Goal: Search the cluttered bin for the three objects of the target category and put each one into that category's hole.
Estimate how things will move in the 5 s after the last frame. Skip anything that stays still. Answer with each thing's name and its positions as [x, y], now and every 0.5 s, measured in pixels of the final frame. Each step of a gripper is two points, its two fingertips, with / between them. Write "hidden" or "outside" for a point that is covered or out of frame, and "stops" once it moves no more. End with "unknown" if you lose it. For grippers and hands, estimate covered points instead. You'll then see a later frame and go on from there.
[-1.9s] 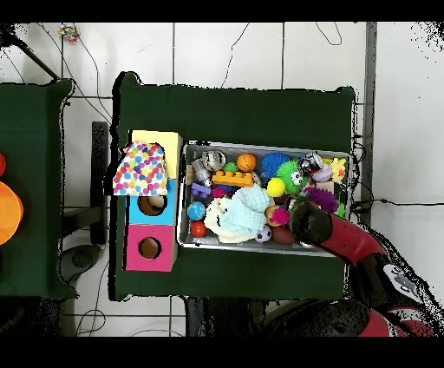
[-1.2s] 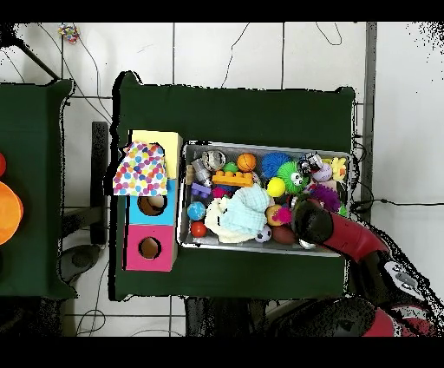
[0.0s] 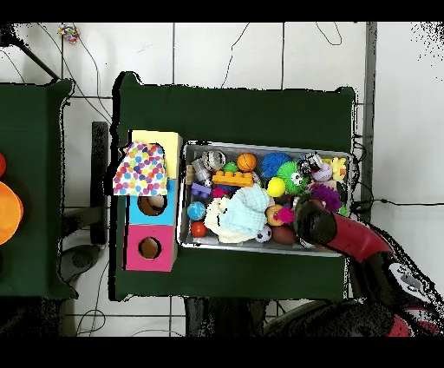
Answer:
polka-dot cloth pouch: hidden hidden [318, 193] [317, 179] [318, 172] [316, 170] [307, 169] [286, 163] [254, 158] [226, 158] [225, 157]
pink and blue plush toy: [292, 213] [292, 213] [289, 215] [292, 211] [299, 204] [300, 203] [291, 203] [279, 200] hidden hidden hidden
gripper: [299, 196]/[308, 197] [300, 197]/[308, 197] [299, 200]/[305, 201] [304, 196]/[310, 196] [314, 185]/[321, 186] [314, 184]/[321, 185] [303, 185]/[310, 185] [280, 177]/[287, 177] [246, 174]/[252, 173] [224, 175]/[230, 173] [224, 174]/[230, 173]

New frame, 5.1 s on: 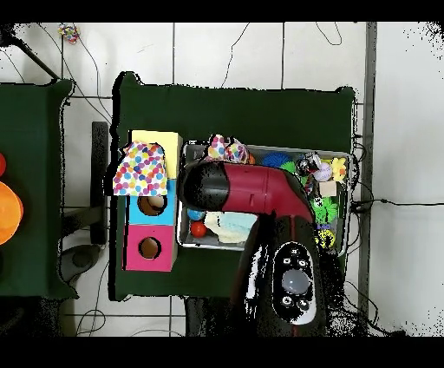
polka-dot cloth pouch: [226, 157] [251, 153] [251, 152] [230, 148] [212, 147] [207, 150] [205, 153] [192, 155] [182, 159] [211, 160] [232, 163]
gripper: [227, 174]/[233, 173] [250, 172]/[256, 171] [255, 170]/[261, 170] [232, 166]/[238, 165] [211, 166]/[217, 165] [211, 169]/[217, 168] [210, 172]/[216, 171] [196, 172]/[202, 170] [180, 179]/[185, 177] [208, 181]/[215, 180] [234, 182]/[240, 181]

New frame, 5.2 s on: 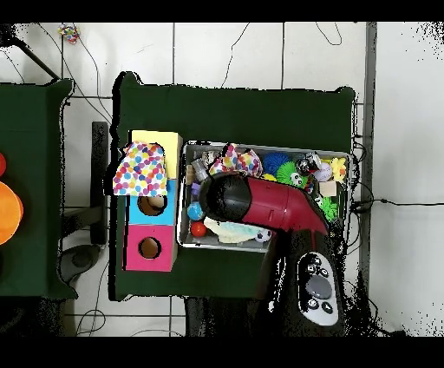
polka-dot cloth pouch: [236, 165] [240, 164] [246, 142] [249, 136] [250, 135] [250, 135] [250, 135] hidden hidden hidden hidden
gripper: [236, 184]/[242, 183] [236, 186]/[243, 186] [235, 187]/[249, 186] [235, 188]/[249, 186] [235, 184]/[249, 183] [245, 165]/[260, 163] [252, 148]/[266, 147] [265, 137]/[279, 135] [270, 128]/[285, 126] [263, 124]/[278, 122] [269, 124]/[285, 122]

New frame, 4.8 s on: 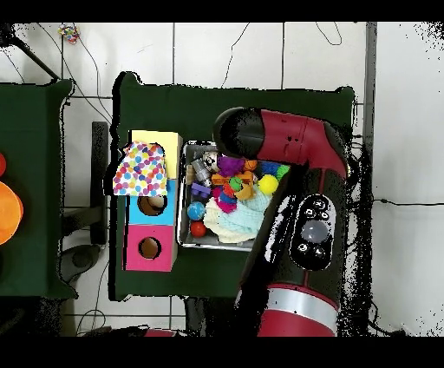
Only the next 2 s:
gripper: [267, 124]/[283, 122] [274, 125]/[289, 124] [266, 126]/[281, 123] [262, 128]/[276, 126] [263, 136]/[277, 134]

